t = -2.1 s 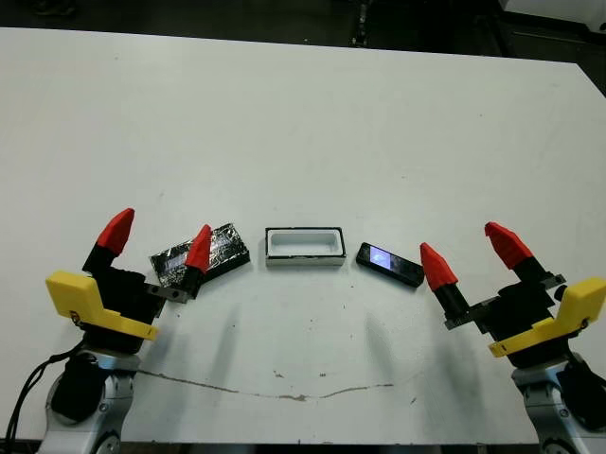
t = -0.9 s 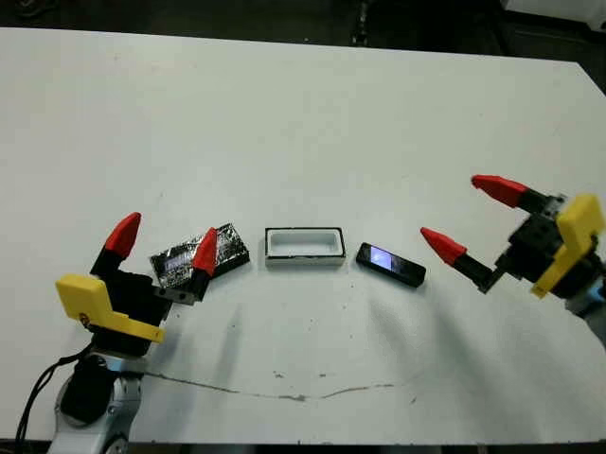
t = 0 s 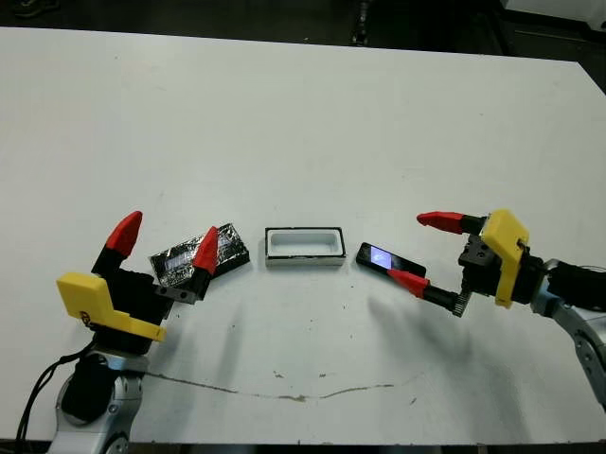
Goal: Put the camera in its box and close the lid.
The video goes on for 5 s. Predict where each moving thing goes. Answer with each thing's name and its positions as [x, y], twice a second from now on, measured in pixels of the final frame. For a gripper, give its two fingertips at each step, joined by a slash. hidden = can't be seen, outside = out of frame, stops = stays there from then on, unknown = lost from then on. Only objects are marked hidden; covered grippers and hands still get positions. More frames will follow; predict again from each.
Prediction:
small black camera: [390, 265] [390, 265] [390, 265] [384, 270] [385, 222] [386, 173] [344, 187] [319, 219] [314, 230] [312, 236] [307, 238]
right gripper: [387, 271]/[418, 219] [384, 289]/[408, 233] [387, 297]/[406, 252] [387, 293]/[397, 270] [391, 244]/[401, 220] [394, 195]/[406, 171] [358, 202]/[360, 177] [336, 229]/[333, 205] [330, 239]/[326, 216] [329, 245]/[324, 221] [323, 248]/[319, 224]

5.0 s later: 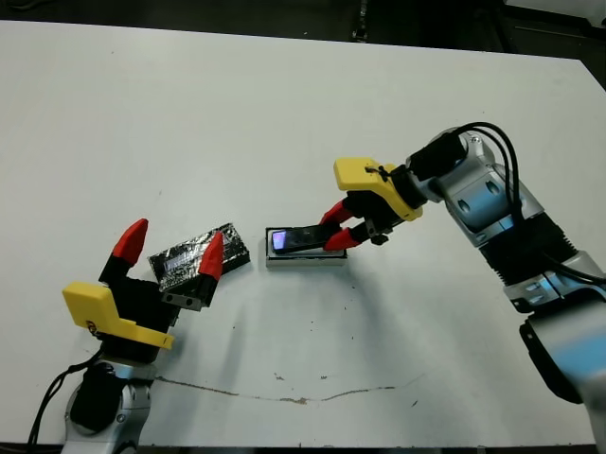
small black camera: [307, 238] [305, 239] [310, 236] [315, 232] [319, 232] [321, 232] [322, 237] [313, 237] [307, 239] stops
right gripper: [323, 248]/[319, 224] [320, 249]/[316, 225] [327, 245]/[322, 222] [334, 241]/[329, 218] [338, 240]/[331, 217] [339, 239]/[333, 217] [340, 246]/[334, 223] [331, 246]/[325, 223] [329, 242]/[321, 211] [335, 235]/[322, 191] [342, 228]/[323, 171]

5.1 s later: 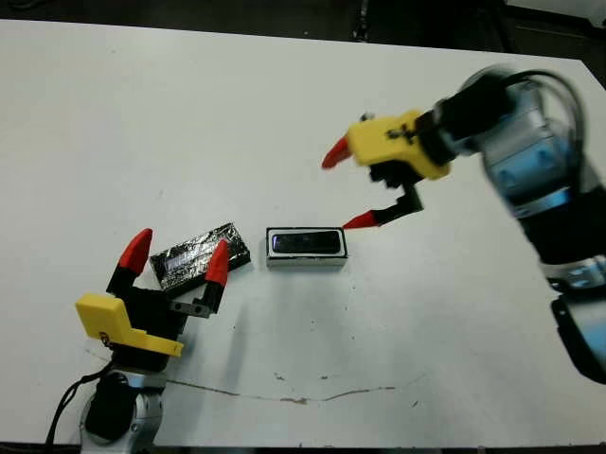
left gripper: [151, 229]/[224, 240] [150, 229]/[224, 239] [150, 228]/[224, 239] [150, 227]/[223, 238] [150, 228]/[223, 238] [149, 210]/[221, 232] [148, 188]/[218, 225] [147, 166]/[215, 218] [167, 180]/[219, 234] [188, 193]/[222, 251] [204, 206]/[224, 267]
right gripper: [343, 227]/[323, 166] [358, 191]/[381, 126] [335, 194]/[357, 157] [315, 200]/[321, 191] [312, 232]/[314, 228] [357, 237]/[360, 232] [414, 232]/[418, 228] [471, 228]/[476, 224] [470, 230]/[476, 226] stops

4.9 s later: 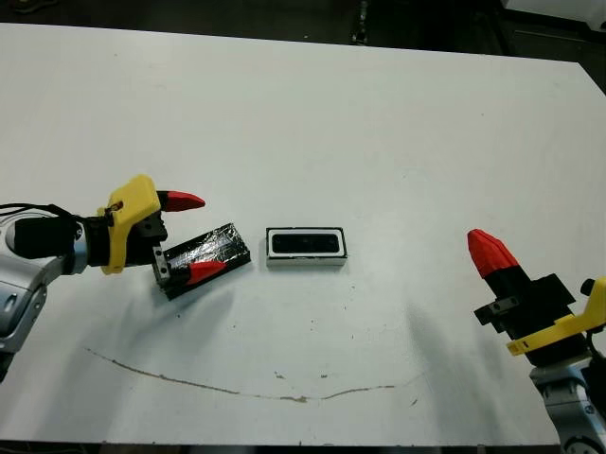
shiny black box lid: [200, 261] [199, 258] [199, 257] [198, 251] [200, 241] [214, 226] [247, 236] [262, 239] [273, 241] [285, 241] [307, 243]
left gripper: [205, 203]/[225, 265] [203, 218]/[219, 278] [199, 225]/[215, 279] [196, 225]/[212, 271] [196, 223]/[213, 261] [209, 208]/[229, 244] [245, 217]/[260, 254] [260, 220]/[273, 258] [271, 222]/[282, 261] [284, 221]/[294, 263] [307, 223]/[315, 265]

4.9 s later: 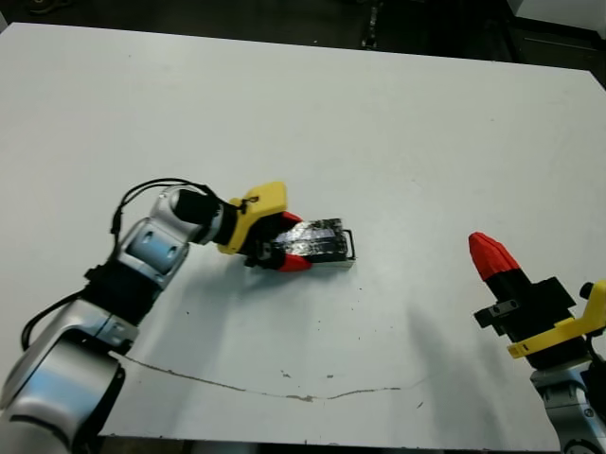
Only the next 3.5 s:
shiny black box lid: [304, 243] [320, 243] [322, 247] [319, 247] [310, 246] [304, 246] stops
left gripper: [303, 222]/[312, 265] [324, 224]/[329, 268] [332, 225]/[334, 270] [332, 218]/[333, 271] [294, 221]/[301, 281] [251, 221]/[265, 273] [220, 216]/[240, 248] [189, 210]/[216, 223]
right gripper: [470, 236]/[475, 233] [470, 237]/[475, 235] [470, 240]/[475, 236] [470, 240]/[476, 236] [469, 237]/[475, 234] [466, 235]/[472, 232] [461, 234]/[467, 231] [456, 233]/[463, 230]

